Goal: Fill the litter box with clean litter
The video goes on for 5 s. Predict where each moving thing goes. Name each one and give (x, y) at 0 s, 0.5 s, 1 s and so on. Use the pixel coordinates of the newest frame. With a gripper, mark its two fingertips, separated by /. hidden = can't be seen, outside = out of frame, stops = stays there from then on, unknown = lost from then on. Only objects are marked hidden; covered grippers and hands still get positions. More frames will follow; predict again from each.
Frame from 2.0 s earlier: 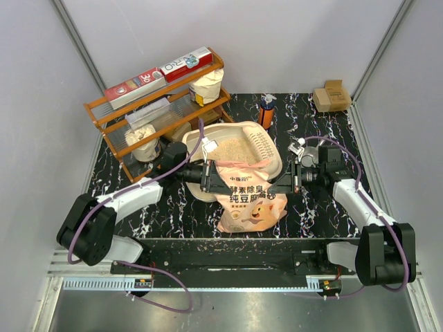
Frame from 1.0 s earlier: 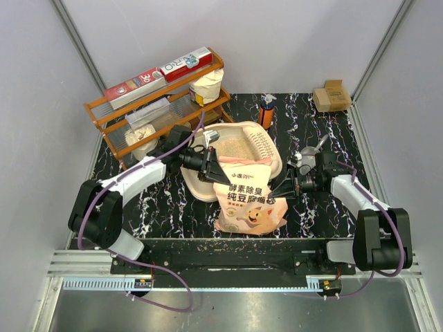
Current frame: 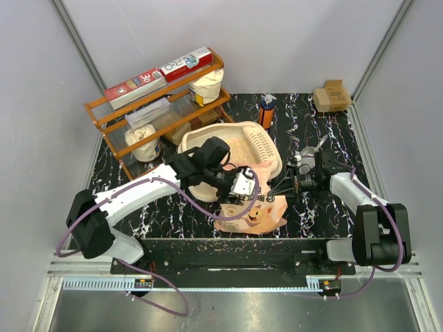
pink cat litter bag: (248, 196) (249, 198) (251, 205) (250, 208) (250, 208) (250, 209) (250, 210) (250, 210) (250, 211) (248, 209) (246, 209)
robot's left gripper: (250, 187)/(244, 204) (251, 191)/(247, 201) (250, 198)/(249, 199) (248, 200)/(248, 201) (247, 200)/(247, 200) (247, 197)/(247, 198) (233, 197)/(233, 204) (224, 206)/(224, 206) (235, 184)/(235, 198) (251, 196)/(251, 196) (244, 193)/(244, 193)
robot's right gripper: (268, 194)/(268, 194) (269, 195)/(269, 195) (273, 184)/(274, 185) (286, 191)/(289, 177) (269, 201)/(269, 186) (268, 203)/(268, 198) (271, 203)/(271, 203) (272, 201)/(272, 201) (270, 199)/(270, 199) (270, 198)/(270, 198) (269, 193)/(272, 183)

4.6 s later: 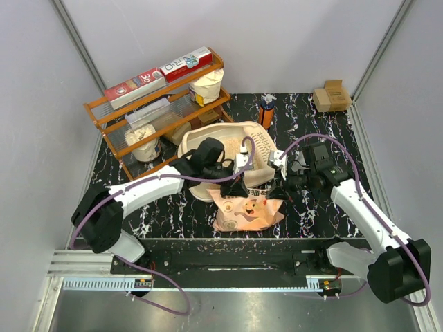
robot's left gripper: (248, 194)/(248, 194) (244, 193)/(244, 193) (244, 193)/(244, 193) (256, 186)/(257, 192) (260, 191)/(260, 195) (261, 193)/(261, 193) stops
robot's right gripper: (267, 196)/(267, 196) (269, 189)/(272, 177) (262, 189)/(262, 188) (262, 190)/(262, 190) (263, 192)/(263, 192) (288, 163)/(295, 157) (315, 179)/(324, 179) (315, 187)/(323, 187) (314, 189)/(317, 189) (318, 188)/(318, 188) (302, 191)/(302, 191)

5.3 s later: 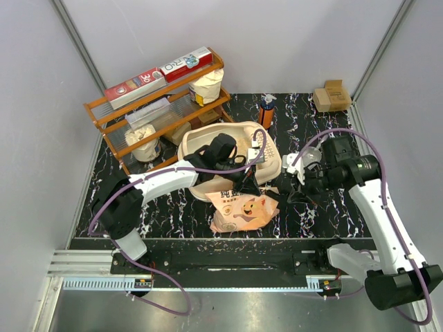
black bag clip: (276, 196) (276, 195) (276, 196) (276, 196) (277, 196) (277, 196) (277, 196) (277, 196) (278, 194) (280, 187) (281, 181)
robot's left gripper: (261, 194)/(261, 194) (261, 194)/(261, 194) (265, 193)/(266, 199) (269, 194)/(269, 198) (271, 195)/(271, 196) (271, 196)/(271, 196) (270, 195)/(270, 196) (270, 195)/(270, 196) (270, 195)/(270, 196) (269, 193)/(269, 197) (261, 187)/(261, 191)
robot's right gripper: (288, 199)/(288, 199) (287, 199)/(287, 199) (287, 199)/(287, 199) (286, 199)/(286, 199) (287, 199)/(287, 199) (282, 198)/(287, 189) (280, 199)/(284, 191) (285, 194)/(289, 185) (281, 200)/(284, 192) (281, 198)/(281, 198) (288, 183)/(288, 183)

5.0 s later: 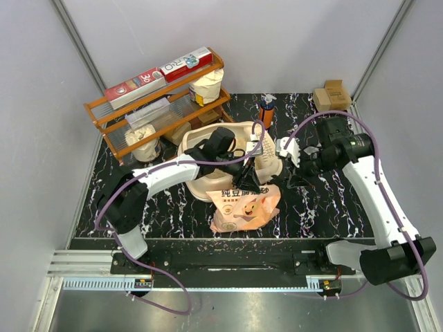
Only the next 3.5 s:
black bag clip: (280, 181) (278, 184) (273, 189) (270, 188) (269, 185) (265, 192) stops
robot's left gripper: (261, 188)/(261, 191) (261, 190)/(261, 192) (257, 188)/(257, 193) (242, 184)/(242, 190) (239, 184)/(240, 190) (233, 180)/(234, 185) (227, 177)/(228, 183) (210, 154)/(218, 170)
robot's right gripper: (288, 183)/(288, 183) (289, 184)/(289, 184) (284, 187)/(284, 187) (280, 183)/(280, 183) (278, 181)/(278, 181) (268, 186)/(268, 186) (265, 192)/(264, 189) (267, 173)/(274, 149)

